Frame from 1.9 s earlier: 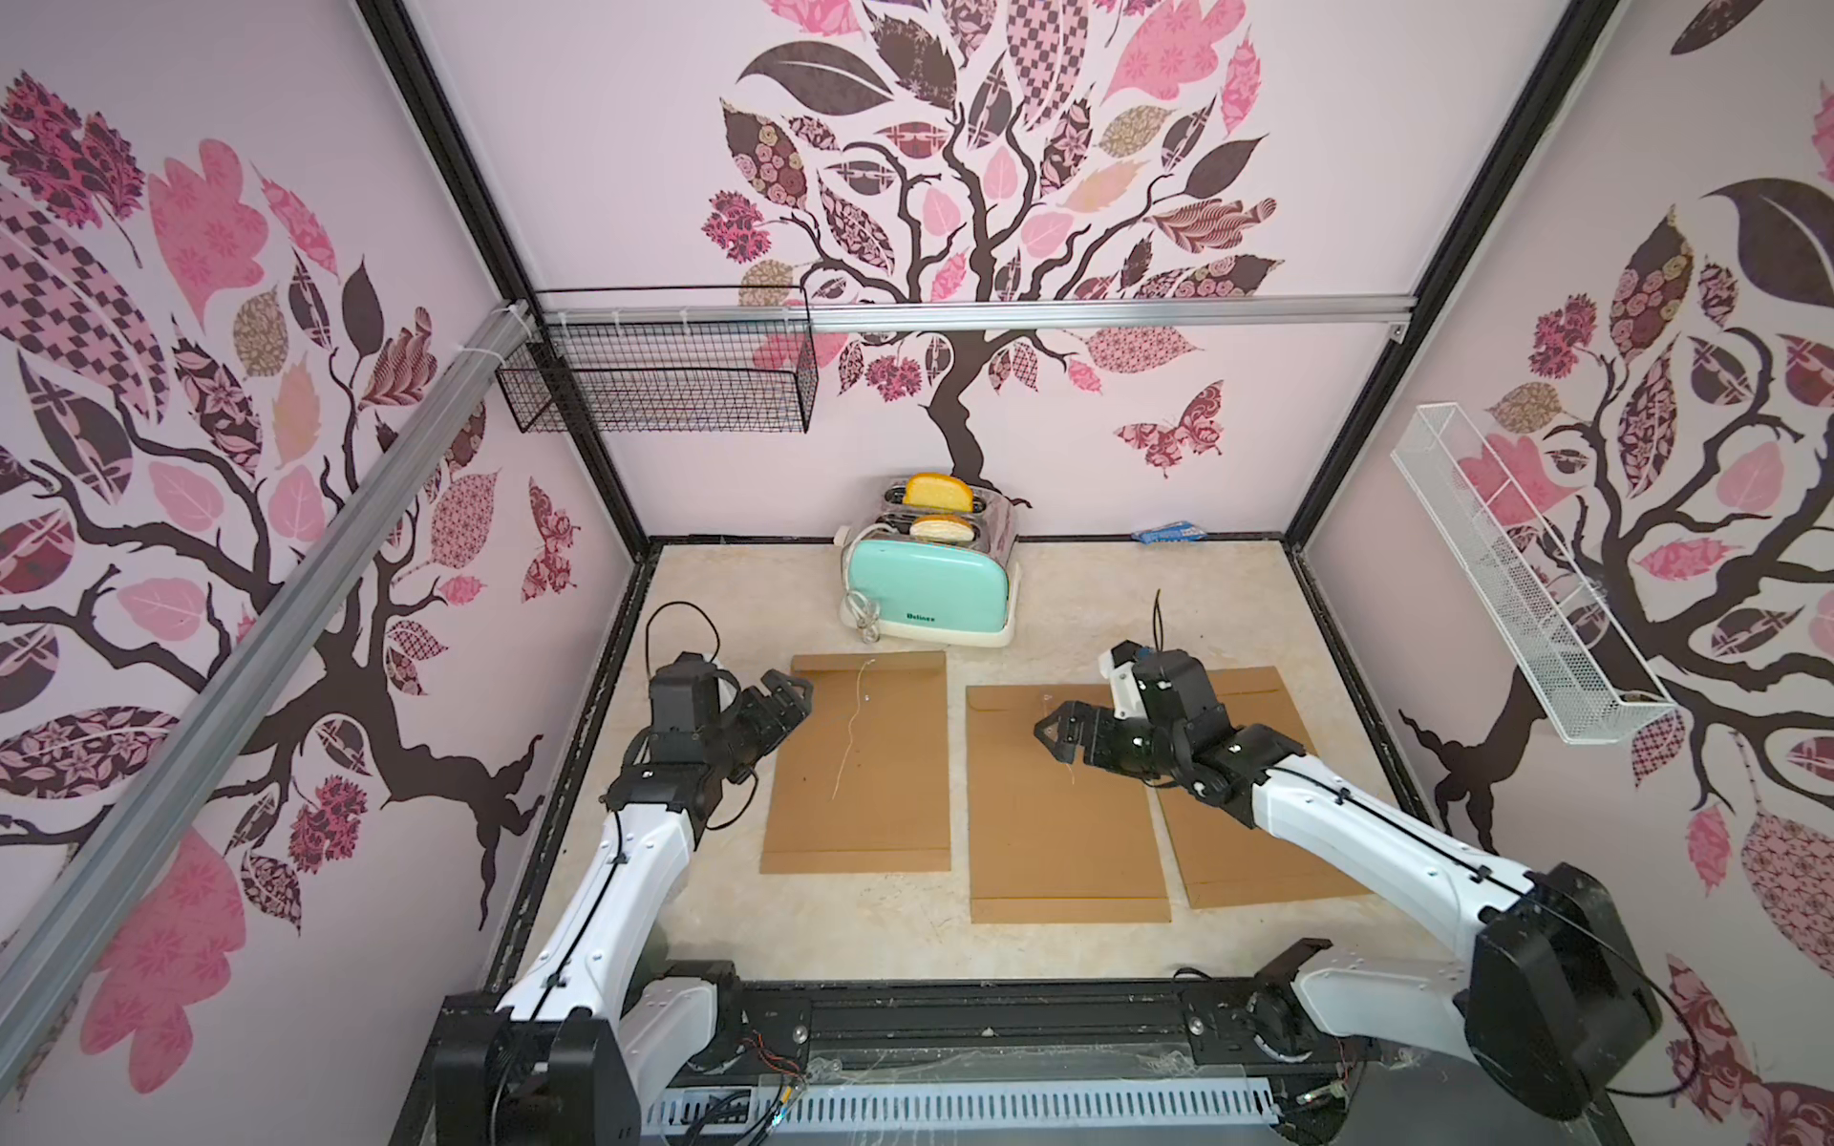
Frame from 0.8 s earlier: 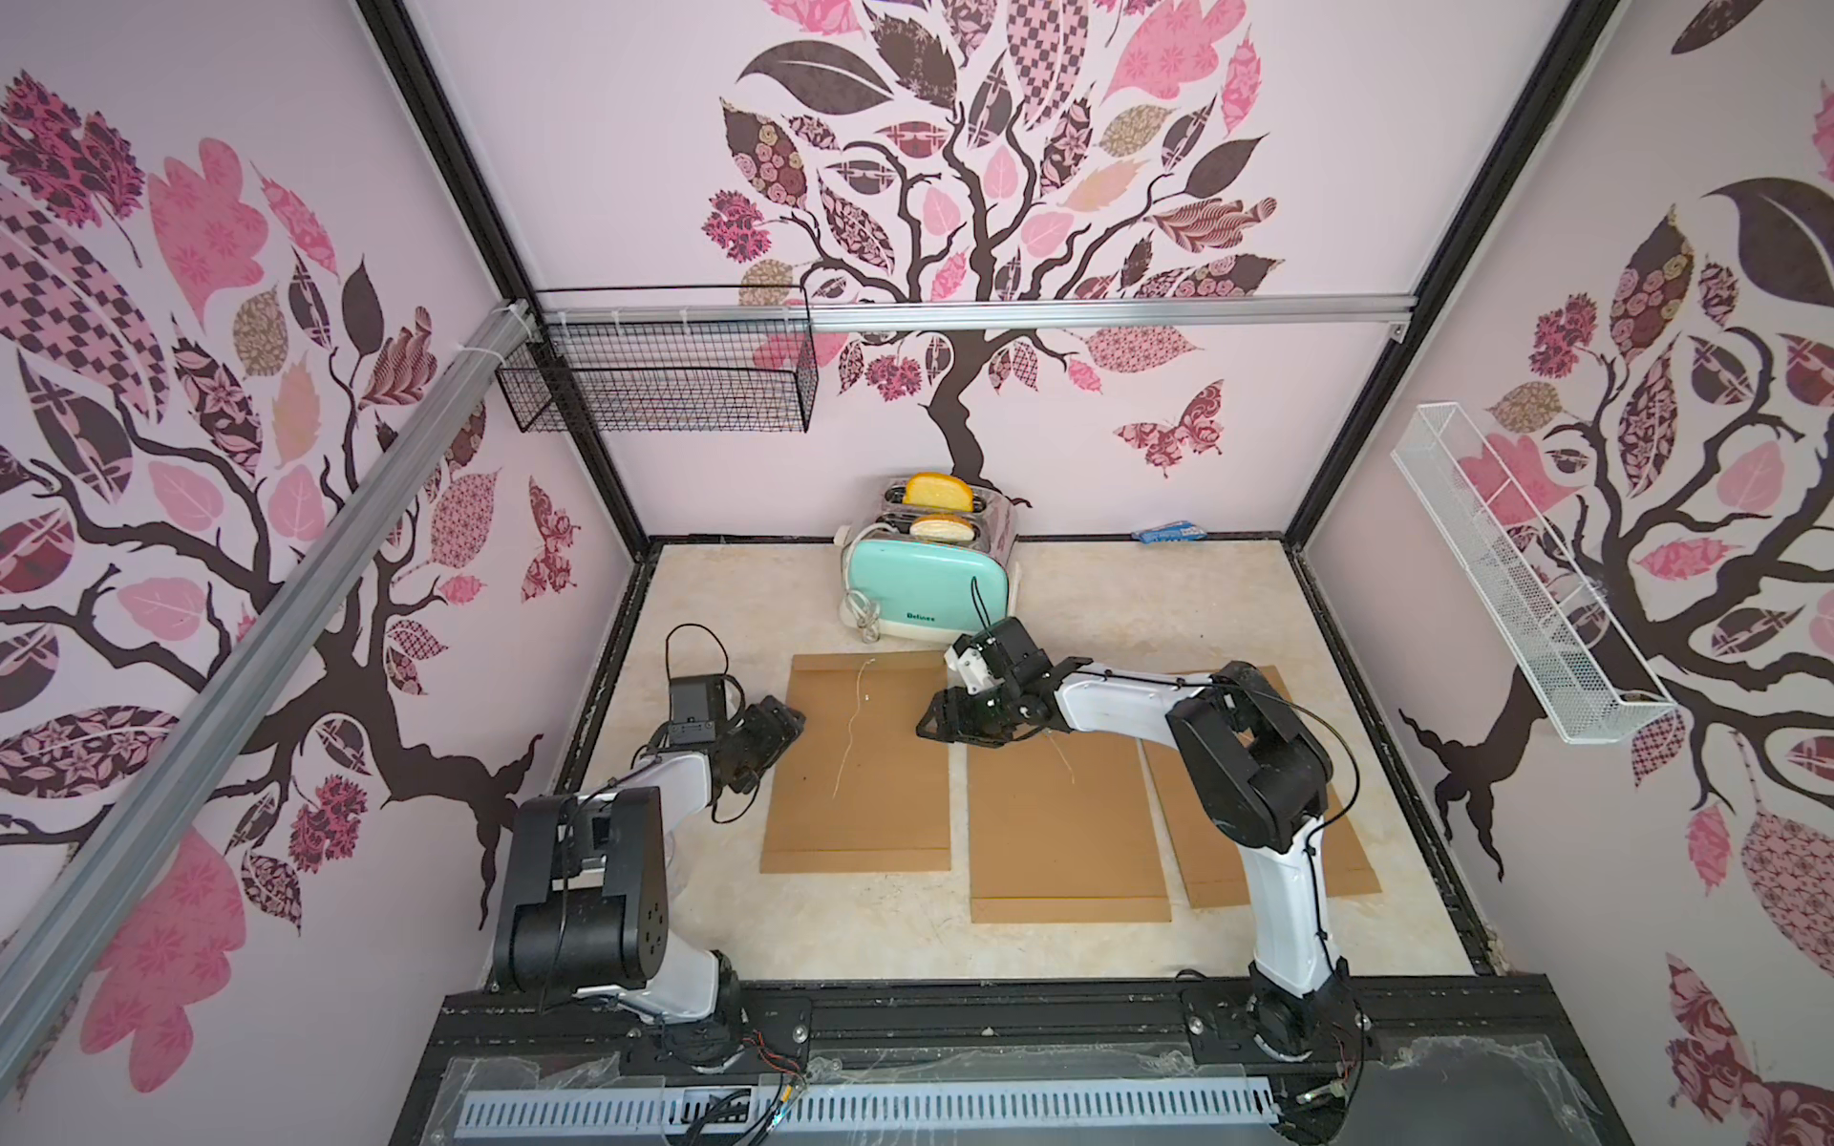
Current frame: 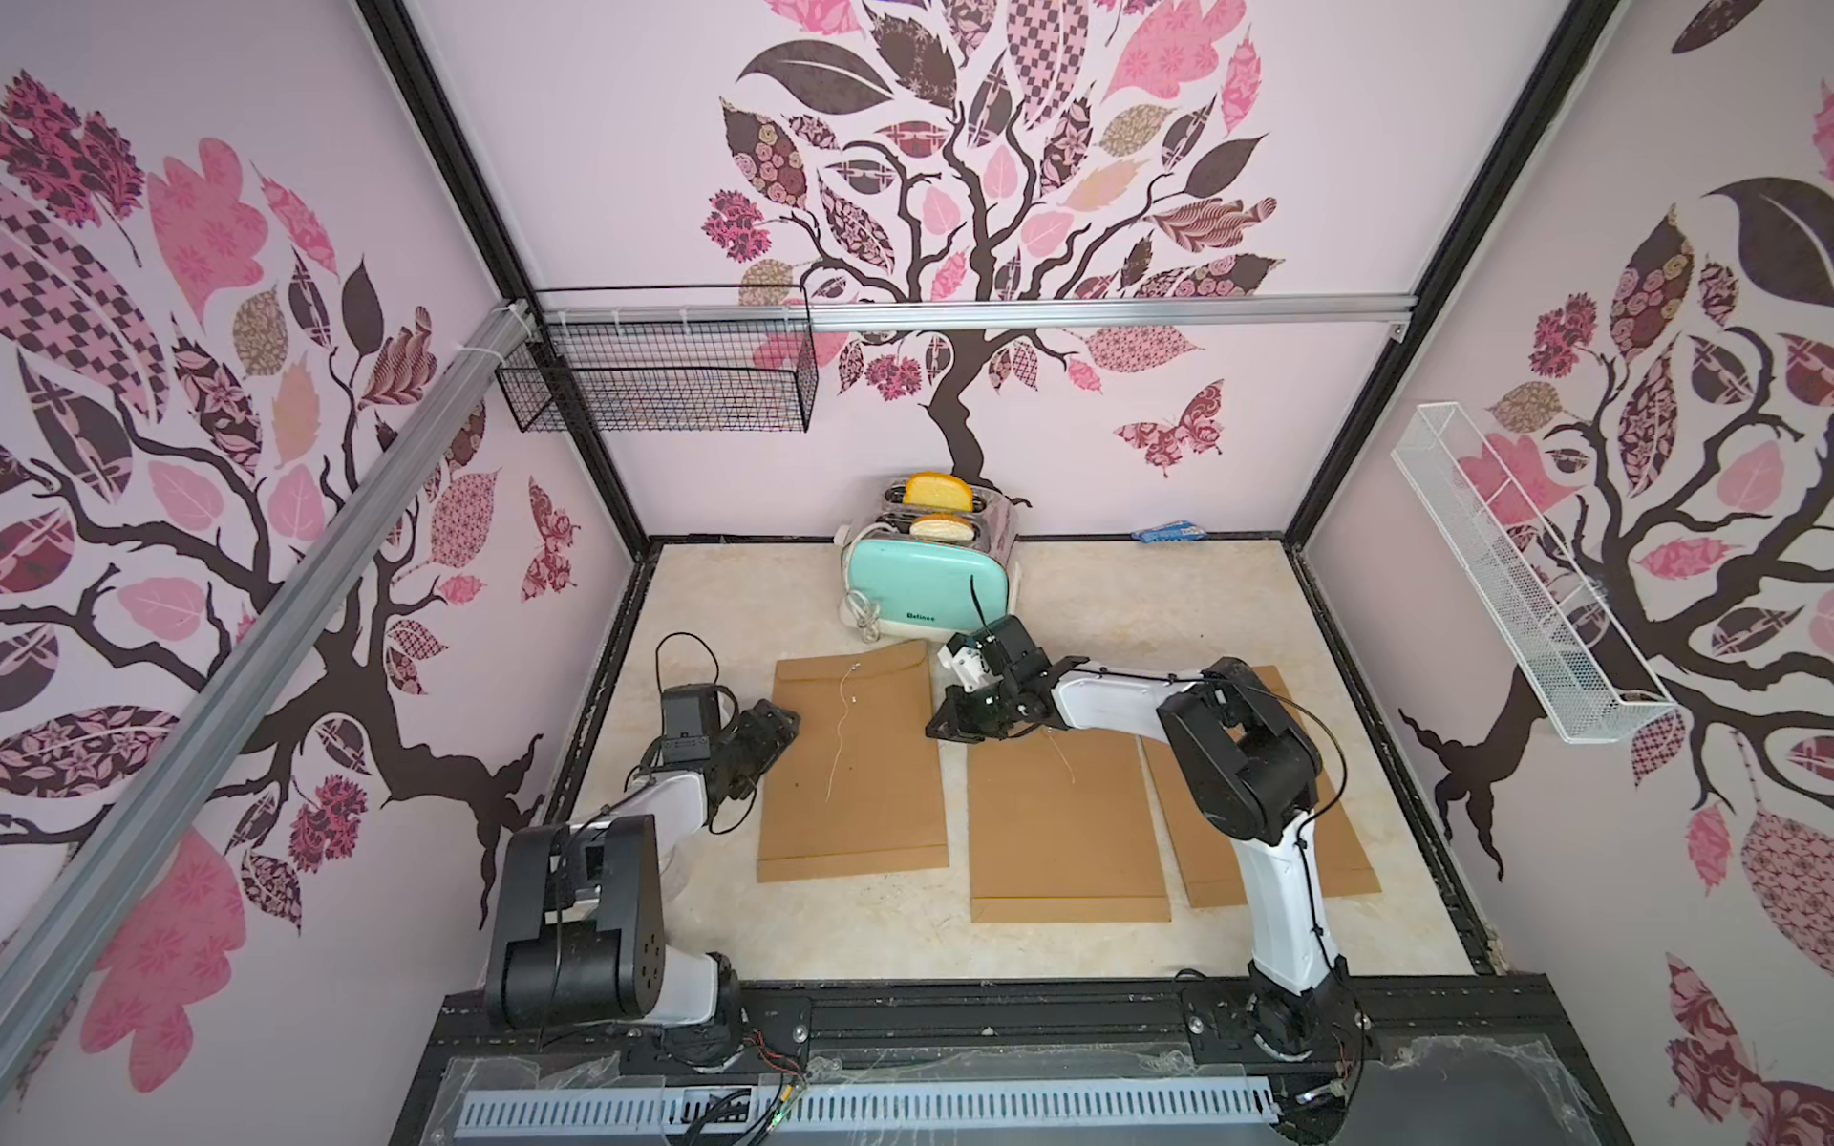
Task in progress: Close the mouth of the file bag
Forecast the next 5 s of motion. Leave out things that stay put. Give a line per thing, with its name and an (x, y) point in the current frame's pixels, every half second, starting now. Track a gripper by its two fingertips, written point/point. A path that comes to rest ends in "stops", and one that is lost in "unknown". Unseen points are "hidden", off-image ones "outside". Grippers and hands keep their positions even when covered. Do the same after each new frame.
brown paper file bag with string: (854, 756) (882, 738) (920, 756) (959, 695) (973, 683) (986, 672) (990, 661) (975, 658) stops
robot's left gripper: (771, 754)/(799, 717) (753, 724)/(779, 685) (779, 689)/(796, 658) (807, 648)/(813, 627) (861, 593)/(866, 590) (907, 568)/(910, 585) (908, 577)/(908, 585) (906, 590)/(906, 590) stops
robot's right gripper: (925, 731)/(926, 731) (932, 684)/(932, 684) (975, 712)/(975, 712) (1027, 675)/(1028, 675) (1066, 667)/(1067, 666) (1085, 675)/(1085, 674) (1089, 673)/(1089, 672) (1108, 642)/(1128, 623) (1111, 538)/(1123, 523) (1081, 590)/(1085, 569) (1067, 567)/(1065, 557)

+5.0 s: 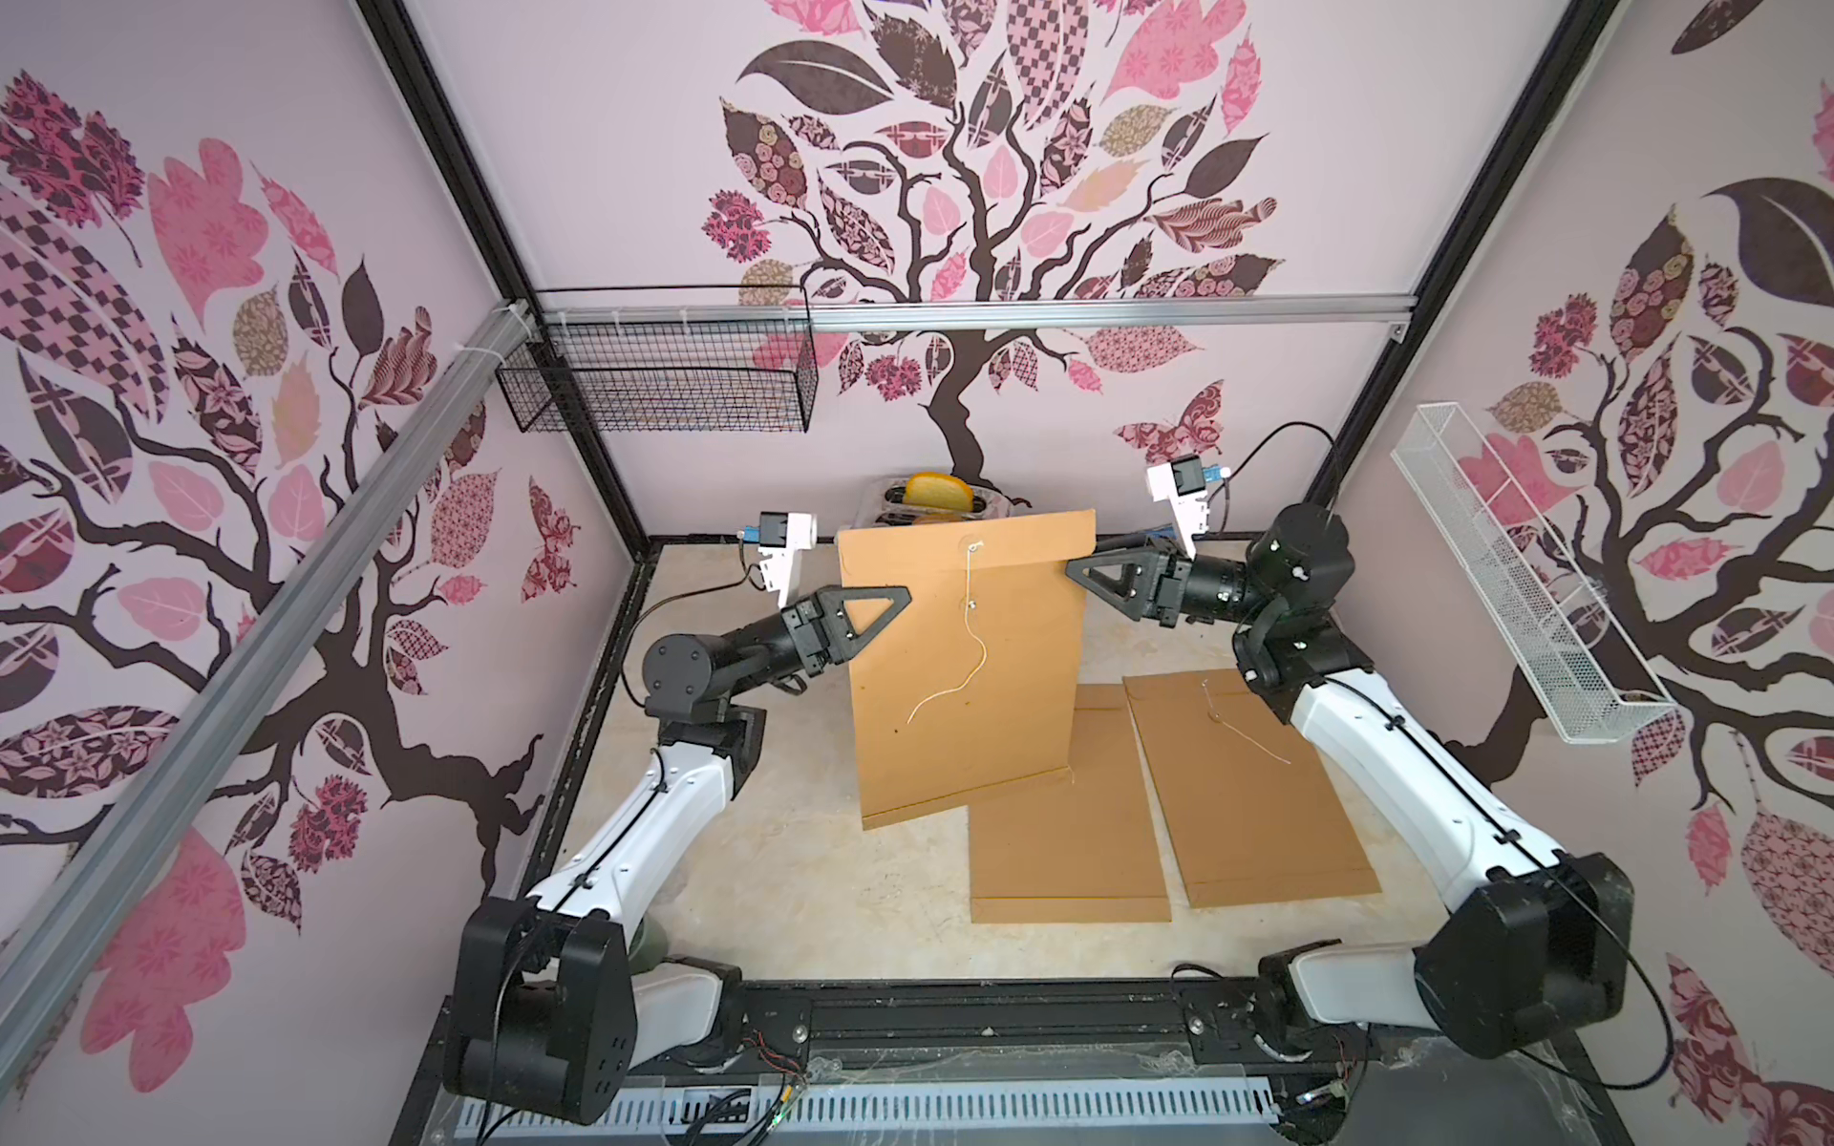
robot's right gripper: (1067, 567)/(1065, 557) (1063, 568)/(1063, 567) (1067, 567)/(1067, 567) (1072, 570)/(1071, 570) (1070, 570)/(1070, 570) (1066, 568)/(1066, 567) (1055, 563)/(1054, 563) (1128, 564)/(1141, 560) (1010, 568)/(1022, 557) (977, 566)/(988, 555) (974, 558)/(981, 549)

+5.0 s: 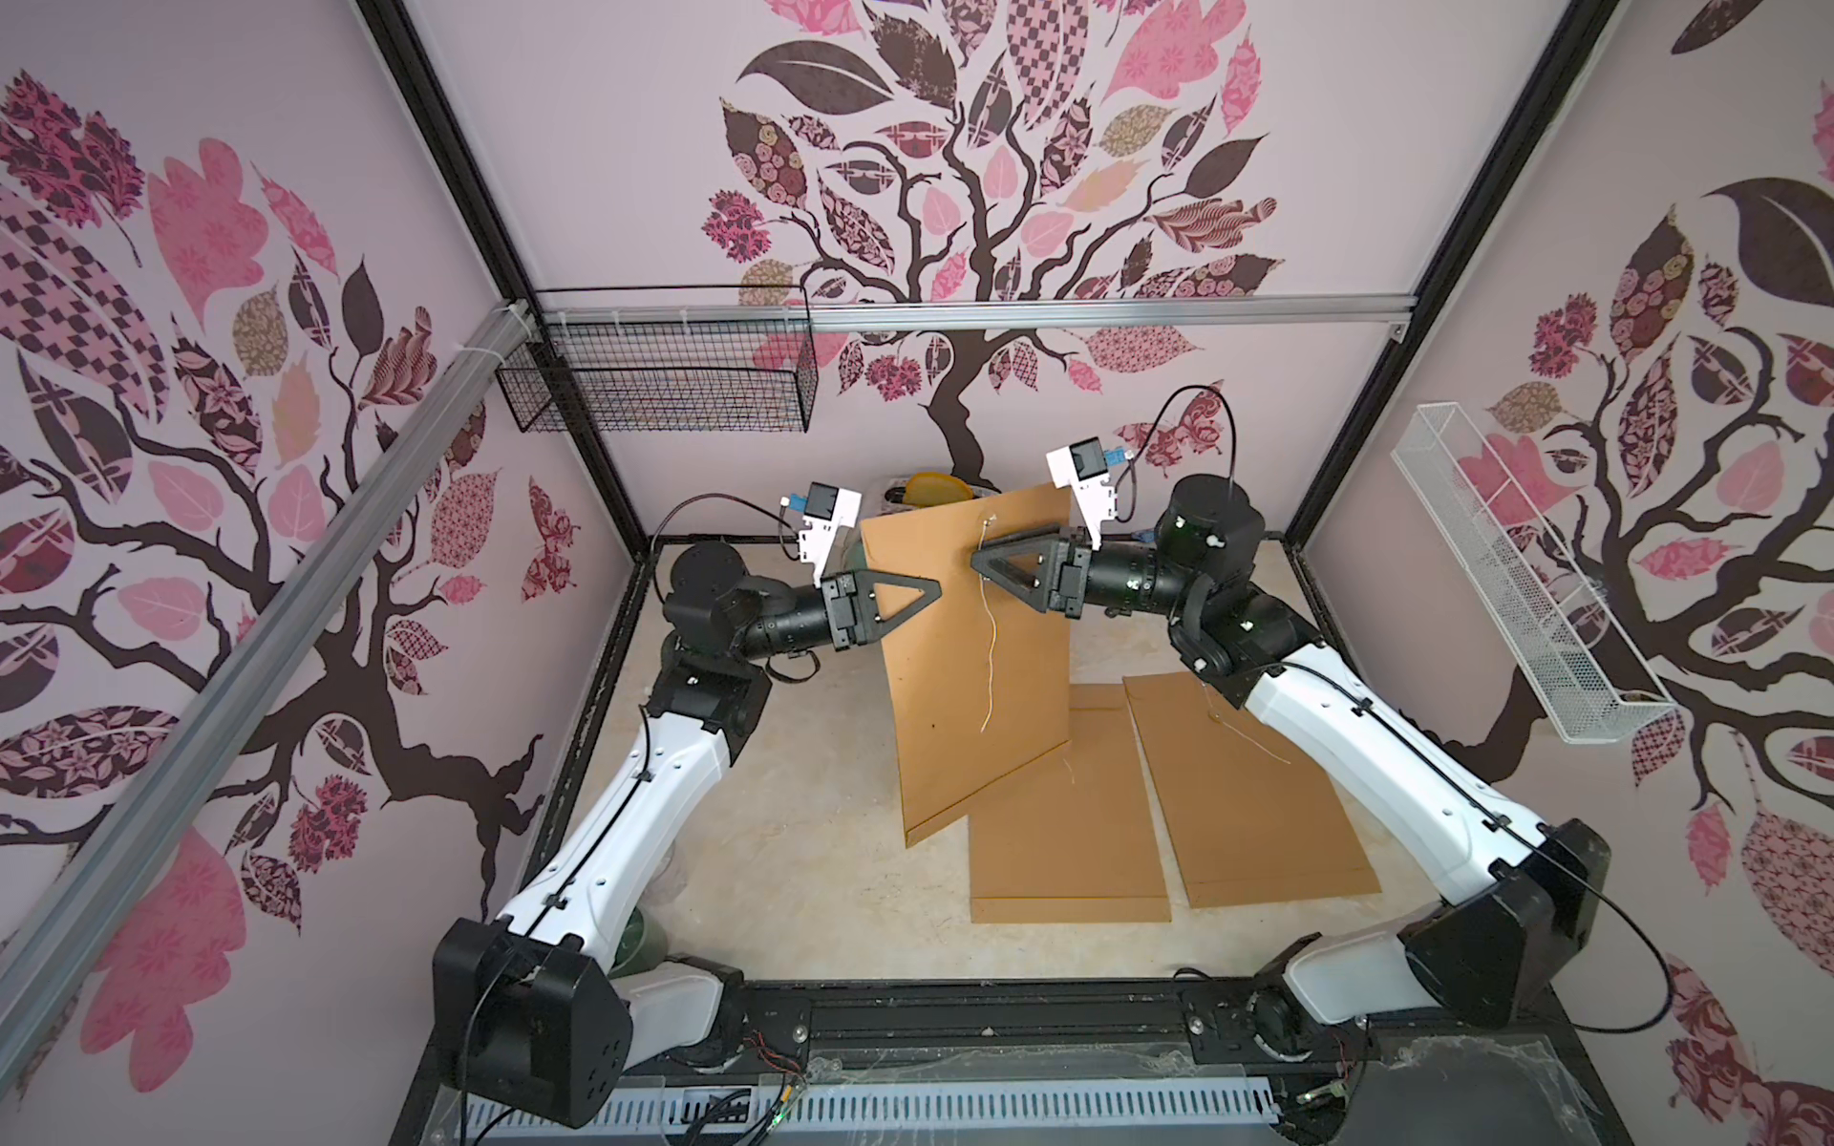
robot's right gripper: (973, 558)/(979, 550) (967, 594)/(967, 590) (971, 628)/(970, 626) (991, 625)/(991, 625) (998, 620)/(999, 620) (1005, 623)/(1006, 623) (991, 630)/(992, 630) (978, 637)/(979, 636) stops

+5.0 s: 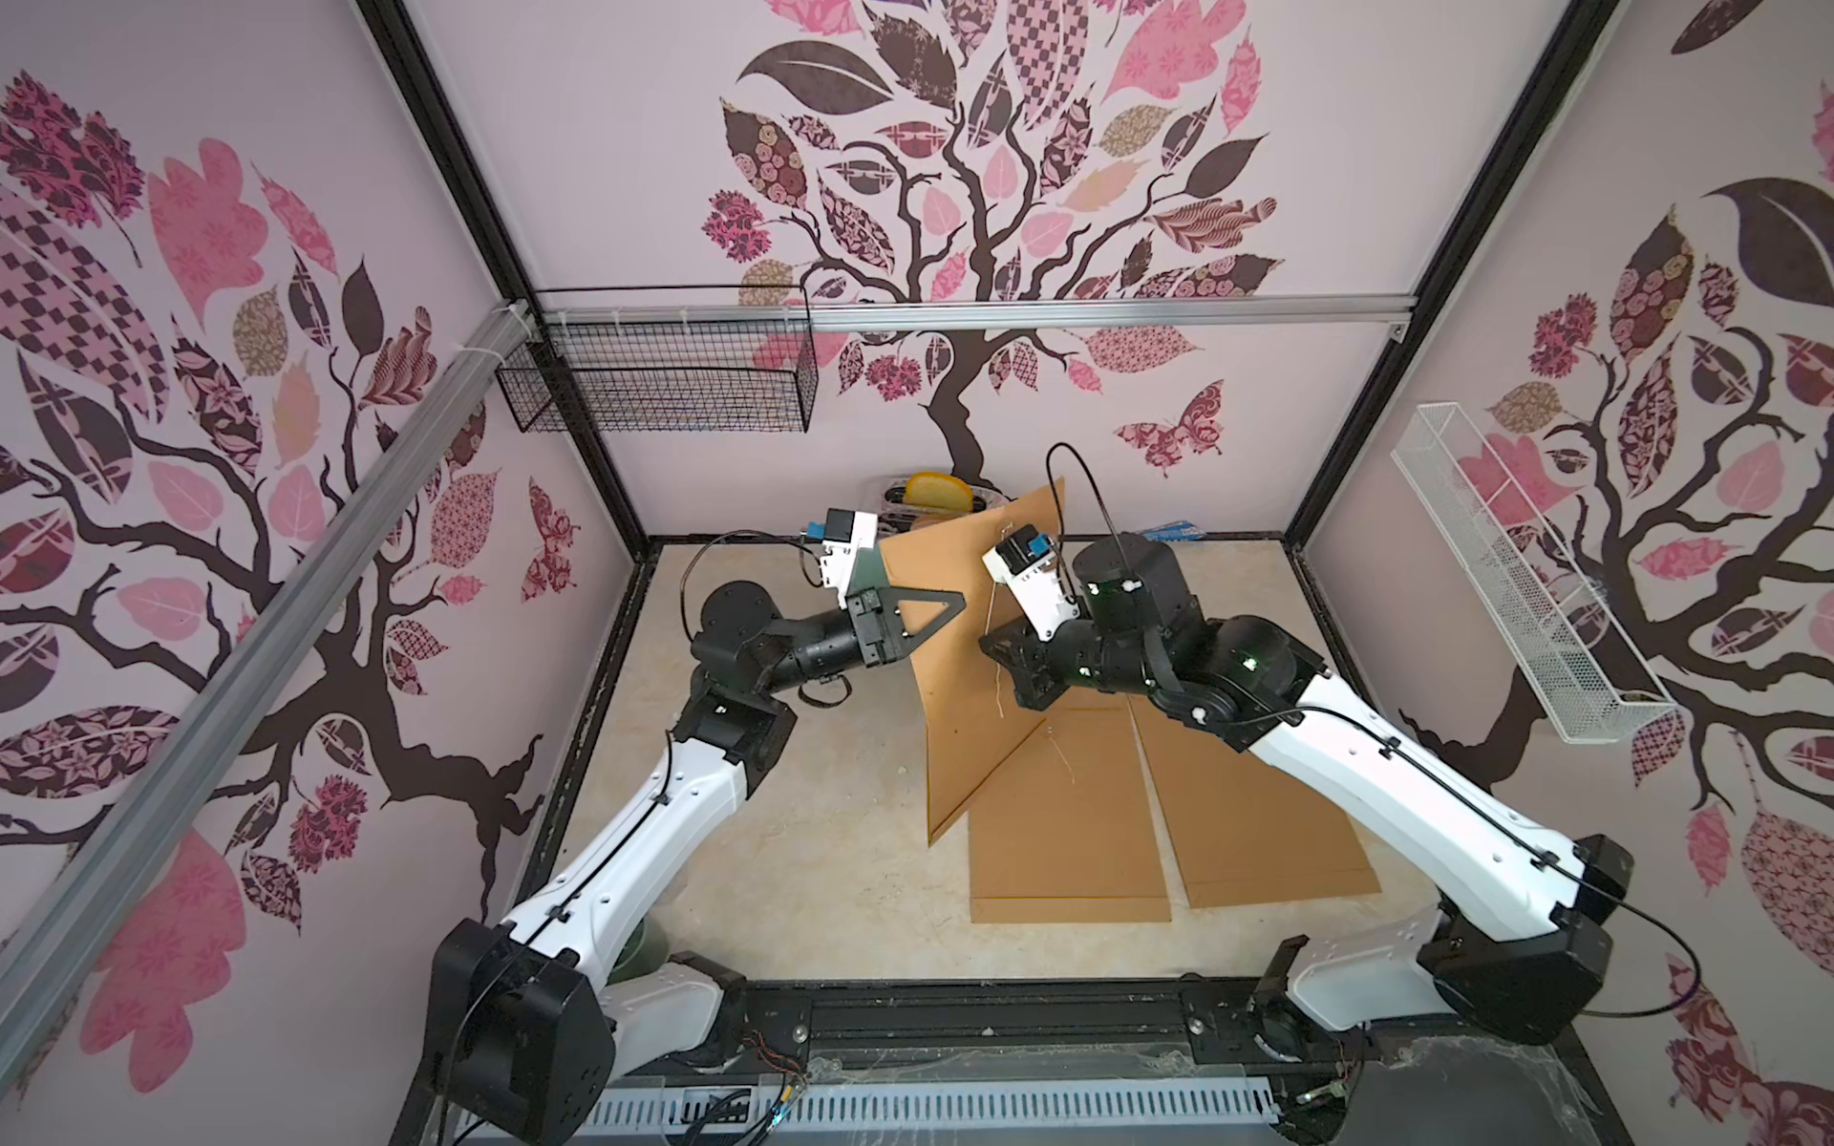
robot's right gripper: (981, 645)/(982, 644) (999, 638)/(1000, 637) (998, 669)/(1003, 665) (1000, 665)/(1001, 664) (998, 670)/(999, 669) (996, 665)/(997, 664) (979, 678)/(980, 677) (987, 670)/(989, 670) (1002, 666)/(1003, 665) (985, 686)/(986, 685) (987, 688)/(988, 687)

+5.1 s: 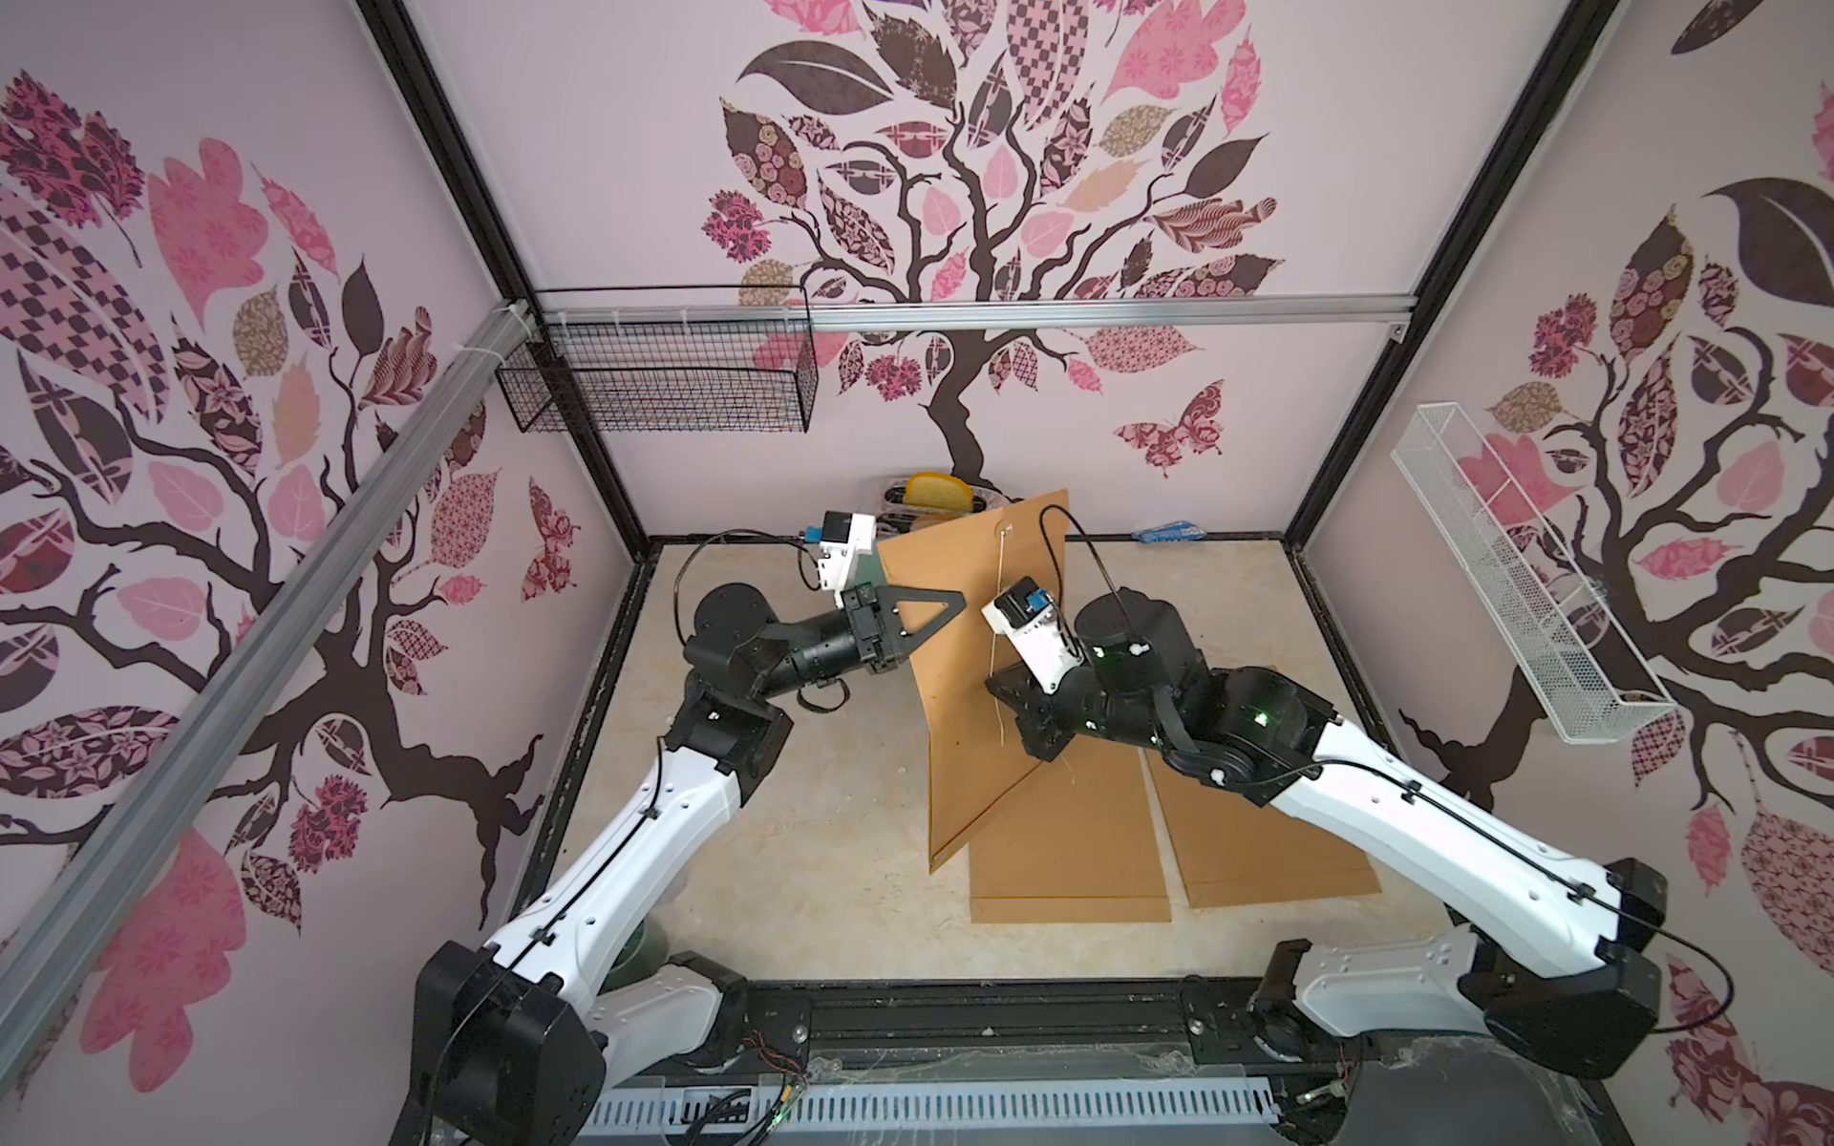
robot's right gripper: (989, 684)/(990, 683) (1001, 677)/(1002, 676) (1001, 677)/(1002, 676) (995, 690)/(996, 689) (998, 693)/(999, 692) (988, 695)/(989, 693) (983, 697)/(983, 696) (976, 698)/(977, 697) (996, 690)/(997, 690) (1027, 681)/(1028, 681) (1042, 633)/(1043, 632)

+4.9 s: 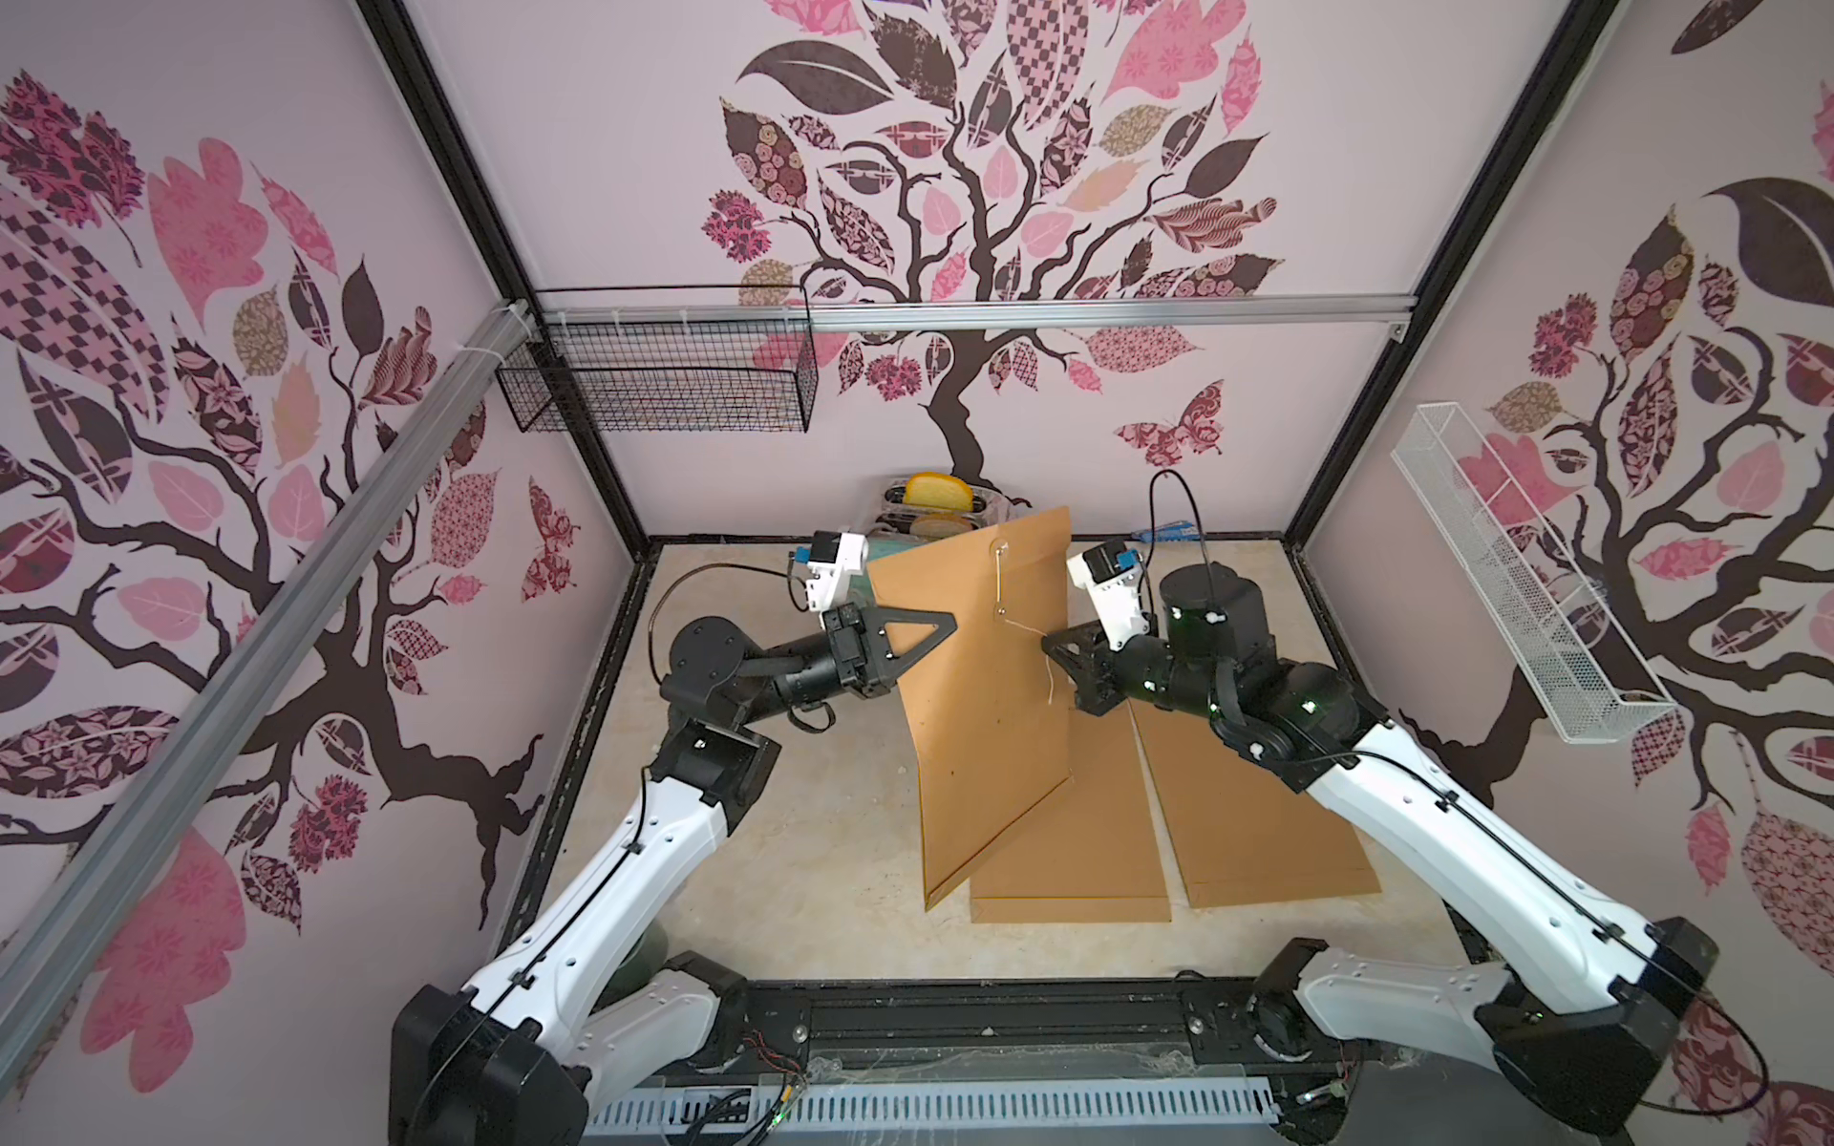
robot's right gripper: (1045, 642)/(1046, 641) (1054, 587)/(1055, 587) (1042, 591)/(1043, 590) (1030, 571)/(1031, 571) (1013, 581)/(1014, 581) (976, 601)/(976, 600) (983, 594)/(984, 593) (978, 567)/(979, 566) (969, 611)/(970, 610) (969, 661)/(969, 661) (979, 676)/(980, 676)

